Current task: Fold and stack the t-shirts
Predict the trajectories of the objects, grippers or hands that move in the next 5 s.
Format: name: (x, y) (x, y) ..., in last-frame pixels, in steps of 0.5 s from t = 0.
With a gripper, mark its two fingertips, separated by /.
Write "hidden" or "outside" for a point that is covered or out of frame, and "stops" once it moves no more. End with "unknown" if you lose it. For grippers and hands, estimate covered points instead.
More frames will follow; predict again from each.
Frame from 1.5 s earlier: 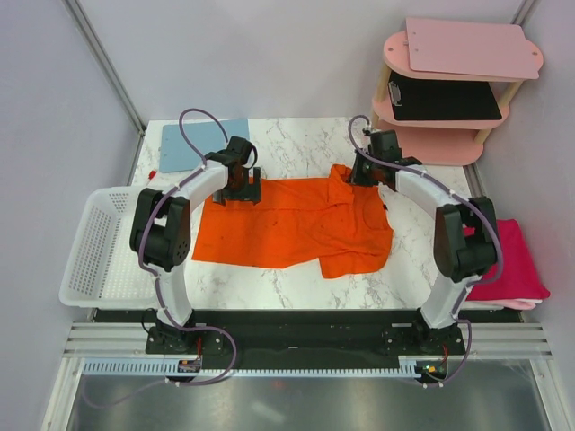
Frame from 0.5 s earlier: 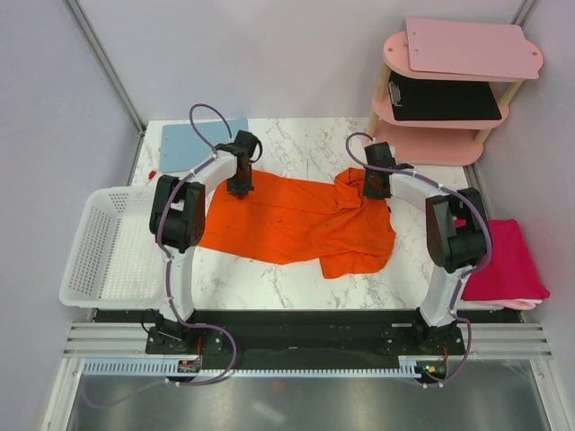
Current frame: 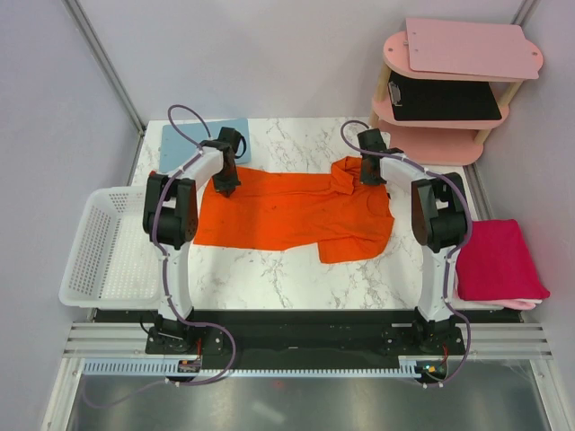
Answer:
robot's left gripper: (226, 196)/(226, 196) (222, 201)/(222, 201) (221, 203)/(221, 203) (212, 203)/(230, 201) (214, 203)/(231, 201) (215, 203)/(232, 201) (215, 203)/(233, 201) (217, 204)/(235, 202) (219, 206)/(236, 205) (217, 207)/(234, 206) (215, 210)/(231, 209)
robot's right gripper: (373, 183)/(373, 183) (366, 183)/(377, 184) (341, 169)/(352, 172) (338, 179)/(341, 180) (342, 174)/(342, 174) (346, 195)/(351, 196) (352, 196)/(371, 199) (351, 183)/(360, 185) (345, 184)/(353, 185) (352, 183)/(352, 183) (369, 174)/(369, 174)

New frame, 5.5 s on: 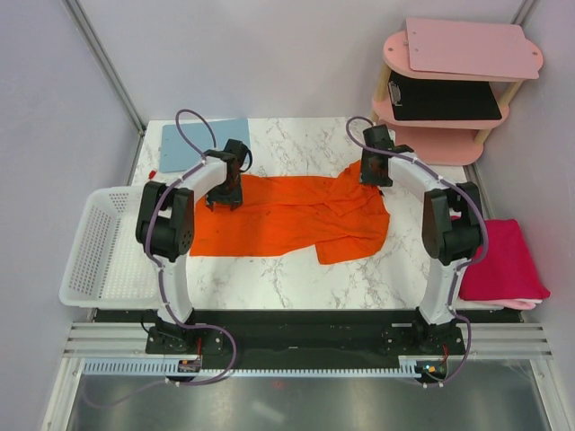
robot's left gripper: (212, 209)/(231, 209) (219, 224)/(240, 222) (216, 238)/(241, 232) (216, 241)/(240, 234) (217, 240)/(241, 233) (215, 241)/(241, 234) (206, 239)/(232, 231) (199, 248)/(224, 236) (198, 248)/(222, 237) (194, 248)/(219, 238) (199, 250)/(223, 243)
robot's right gripper: (367, 183)/(381, 184) (331, 221)/(349, 218) (320, 266)/(336, 258) (321, 249)/(321, 249) (351, 271)/(351, 271) (369, 296)/(394, 287) (356, 288)/(380, 287) (360, 288)/(377, 294) (364, 285)/(364, 285) (376, 283)/(376, 283) (369, 283)/(369, 283)

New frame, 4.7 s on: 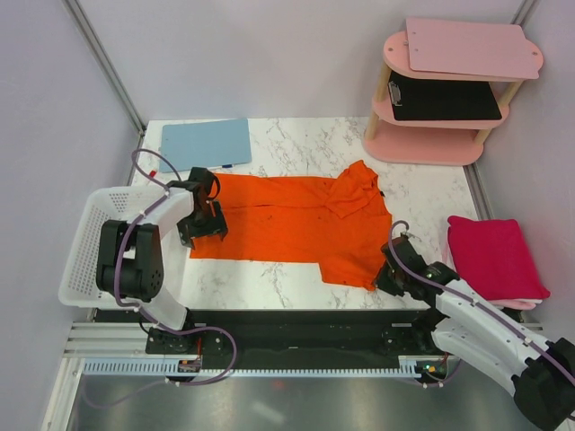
orange t-shirt: (298, 222) (297, 223) (295, 223) (298, 224) (298, 225) (297, 226) (299, 226) (315, 225) (329, 223) stops
robot's left gripper: (194, 247)/(220, 239) (201, 253)/(225, 248) (213, 253)/(213, 253) (202, 252)/(230, 250) (205, 237)/(235, 233) (223, 228)/(223, 228) (226, 229)/(226, 229) (226, 229)/(226, 229) (227, 231)/(227, 231) (212, 245)/(240, 240) (215, 256)/(243, 247)
robot's right gripper: (373, 284)/(373, 284) (367, 279)/(367, 279) (373, 272)/(373, 272) (382, 271)/(382, 271) (368, 255)/(393, 267) (357, 217)/(357, 217) (345, 206)/(345, 206) (369, 201)/(369, 201) (375, 198)/(375, 198) (379, 235)/(385, 236) (376, 243)/(405, 252)

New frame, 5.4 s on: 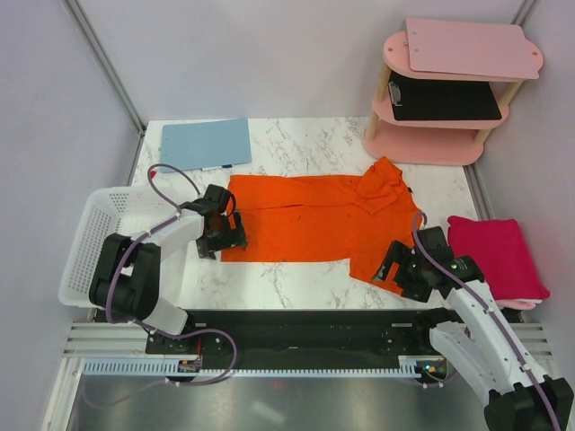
orange t-shirt: (329, 223) (329, 223) (329, 223) (329, 223) (329, 223) (329, 222) (329, 217) (327, 209) (325, 203) stops
robot's left gripper: (216, 256)/(244, 248) (216, 256)/(244, 247) (216, 256)/(244, 247) (215, 255)/(243, 246) (216, 254)/(241, 247) (228, 250)/(228, 250) (234, 233)/(234, 233) (228, 221)/(228, 221) (232, 214)/(232, 214) (216, 215)/(241, 203) (213, 210)/(238, 197)
robot's right gripper: (373, 278)/(399, 293) (366, 265)/(396, 272) (352, 270)/(374, 262) (350, 280)/(365, 271) (361, 274)/(361, 274) (358, 268)/(358, 268) (357, 242)/(357, 242) (375, 209)/(375, 209) (370, 193)/(370, 193) (363, 186)/(368, 181) (362, 184)/(386, 172)

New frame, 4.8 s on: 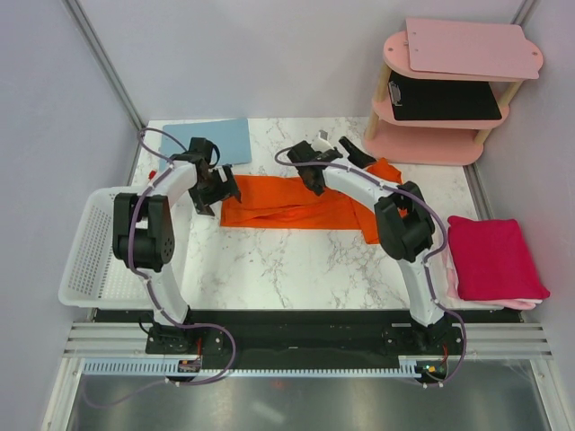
robot's left gripper: (215, 213)/(239, 201) (216, 216)/(241, 204) (220, 217)/(245, 206) (220, 219)/(245, 208) (220, 224)/(245, 214) stops
robot's right gripper: (358, 178)/(375, 160) (377, 207)/(404, 206) (360, 216)/(381, 218) (368, 219)/(368, 219) (371, 211)/(372, 212) (387, 185)/(387, 185) (380, 175)/(408, 172) (372, 194)/(400, 191) (387, 210)/(401, 208) (396, 211)/(396, 211) (403, 227)/(405, 226)

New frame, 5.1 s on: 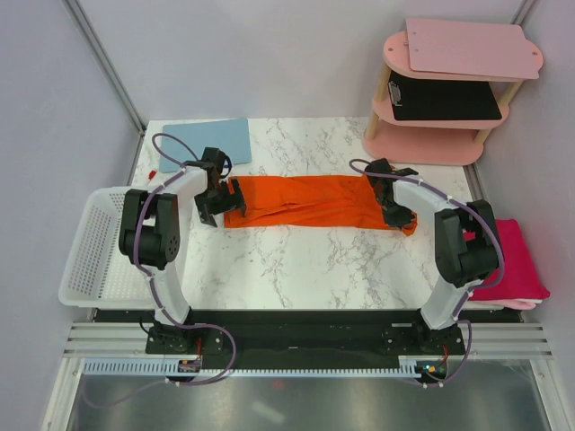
orange t-shirt: (323, 201) (323, 201) (323, 201) (323, 201) (323, 201) (323, 200) (323, 200) (323, 200) (322, 200) (317, 201) (311, 203)
robot's left gripper: (216, 225)/(242, 215) (215, 224)/(241, 214) (220, 218)/(242, 209) (227, 222)/(244, 214) (237, 219)/(237, 219) (238, 200)/(238, 200) (223, 200)/(246, 188) (244, 175)/(244, 175) (242, 190)/(242, 190) (231, 218)/(231, 218) (236, 252)/(236, 252)
robot's right gripper: (403, 229)/(407, 228) (389, 223)/(419, 219) (376, 212)/(406, 209) (374, 210)/(404, 208) (374, 213)/(403, 210) (373, 213)/(403, 211) (370, 215)/(399, 213) (352, 213)/(352, 213) (350, 208)/(350, 208) (347, 198)/(347, 198) (331, 192)/(331, 192)

